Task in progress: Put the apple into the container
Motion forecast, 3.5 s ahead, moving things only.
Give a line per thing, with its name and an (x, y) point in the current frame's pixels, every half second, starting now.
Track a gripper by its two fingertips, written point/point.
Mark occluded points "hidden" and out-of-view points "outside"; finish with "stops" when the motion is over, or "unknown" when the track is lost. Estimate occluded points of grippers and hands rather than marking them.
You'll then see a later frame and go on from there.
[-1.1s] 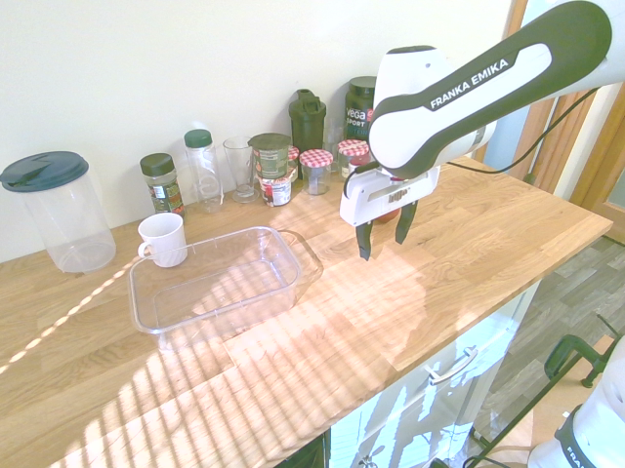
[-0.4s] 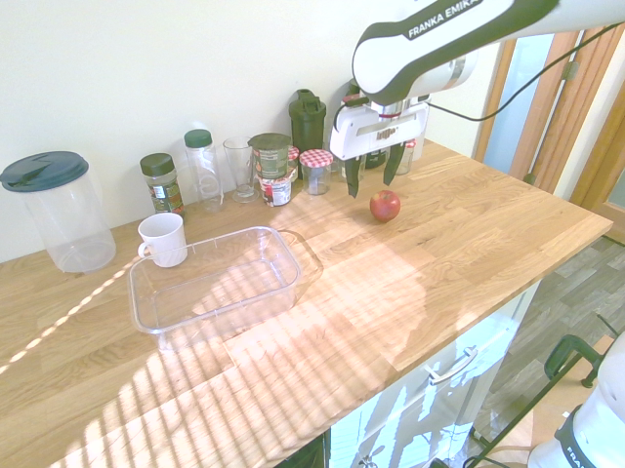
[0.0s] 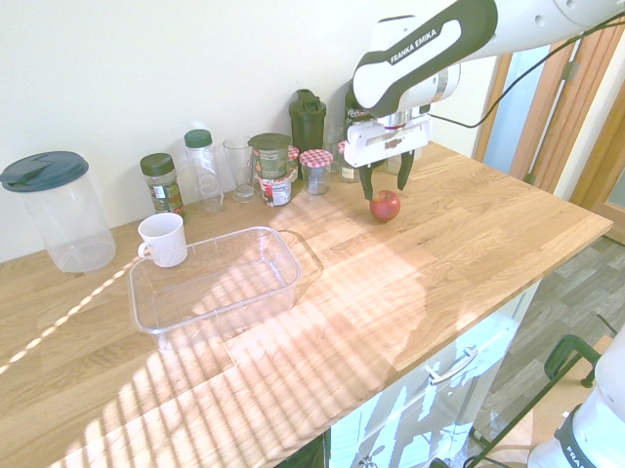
red apple: (385, 206) (385, 206) (385, 206) (367, 178) (263, 197) (241, 226) (232, 256) (222, 286)
robot gripper: (369, 200)/(400, 189) (366, 209)/(397, 196) (371, 216)/(397, 203) (353, 189)/(380, 177) (246, 214)/(280, 196) (223, 240)/(260, 220) (214, 265)/(253, 244) (205, 291)/(246, 268)

